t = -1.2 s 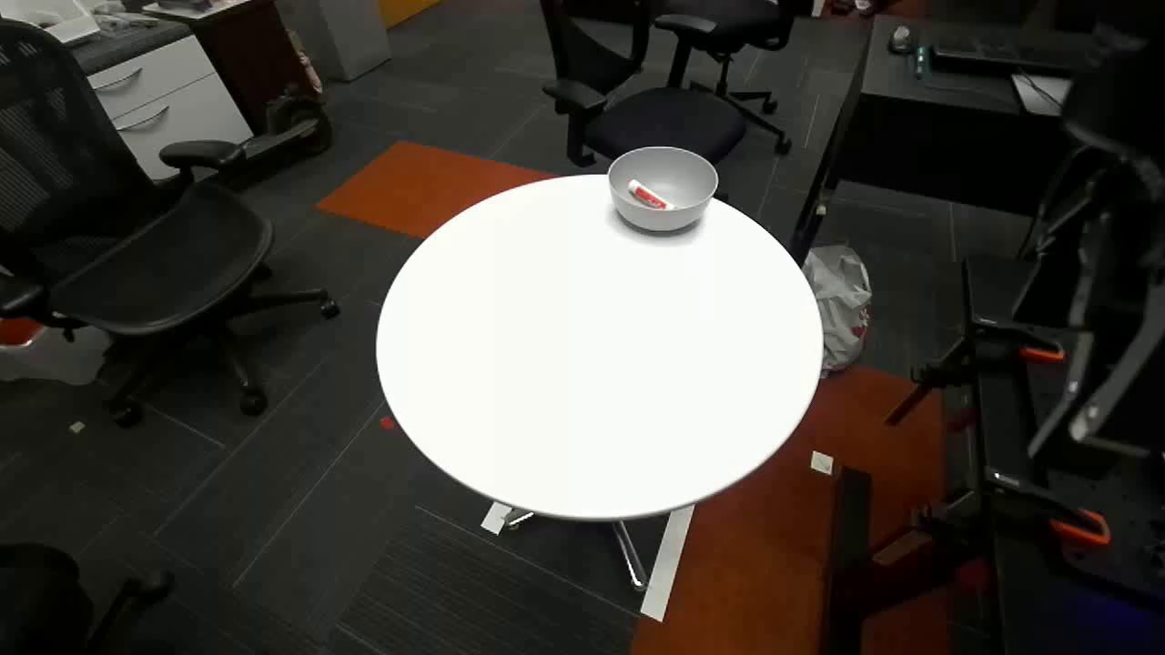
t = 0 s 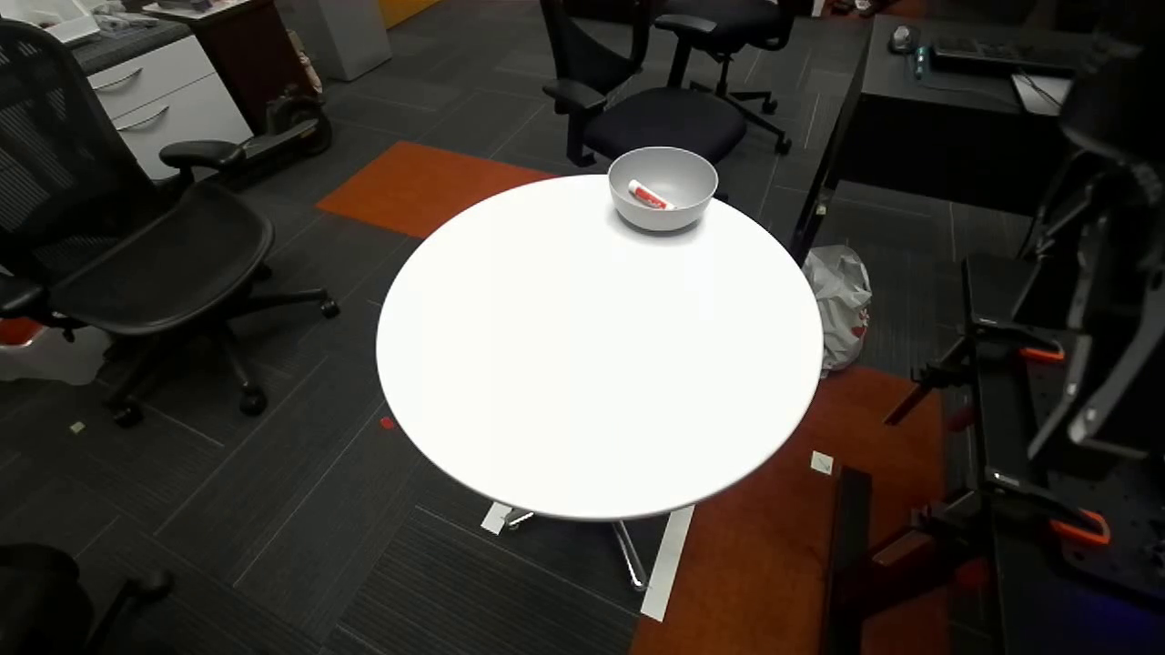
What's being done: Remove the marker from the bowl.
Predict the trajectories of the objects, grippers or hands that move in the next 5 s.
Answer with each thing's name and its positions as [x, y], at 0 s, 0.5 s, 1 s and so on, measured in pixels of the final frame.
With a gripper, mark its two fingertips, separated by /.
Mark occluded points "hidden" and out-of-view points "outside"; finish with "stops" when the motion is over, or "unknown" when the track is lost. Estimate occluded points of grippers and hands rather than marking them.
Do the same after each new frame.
gripper: [1030, 325]/[1056, 457] [920, 171]/[886, 236] [857, 76]/[799, 107] [833, 36]/[765, 63] [829, 36]/[763, 65] [826, 40]/[761, 68] [770, 55]/[717, 81] [720, 95]/[673, 120] [701, 139]/[657, 164] [692, 160]/[650, 184] [684, 168]/[643, 191]

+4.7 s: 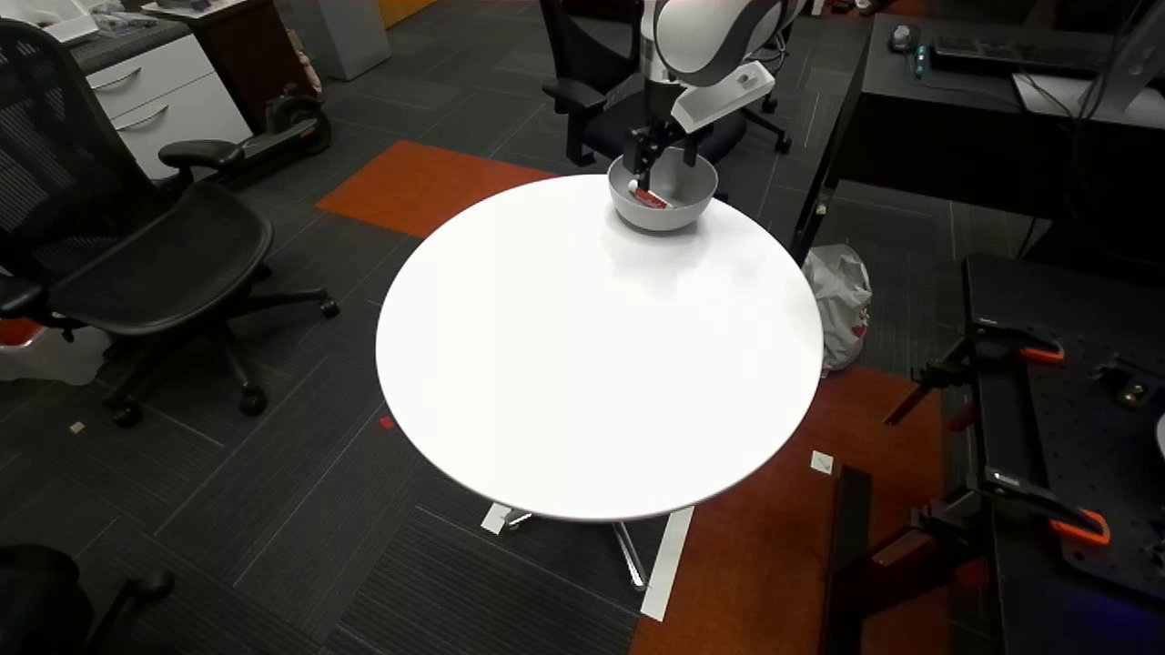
red and white marker: [652, 198] [652, 198] [656, 199] [668, 197] [689, 186] [710, 175] [746, 222] [756, 261] [744, 276] [729, 283] [717, 287]
gripper: [688, 164]/[646, 187] [681, 173]/[641, 196] [669, 192]/[649, 203] [659, 195]/[651, 200] [654, 143]/[644, 148] [684, 133]/[673, 137] [731, 211]/[719, 216] [743, 243]/[731, 248] [735, 262]/[724, 267] [727, 263]/[707, 272] [735, 245]/[687, 267]

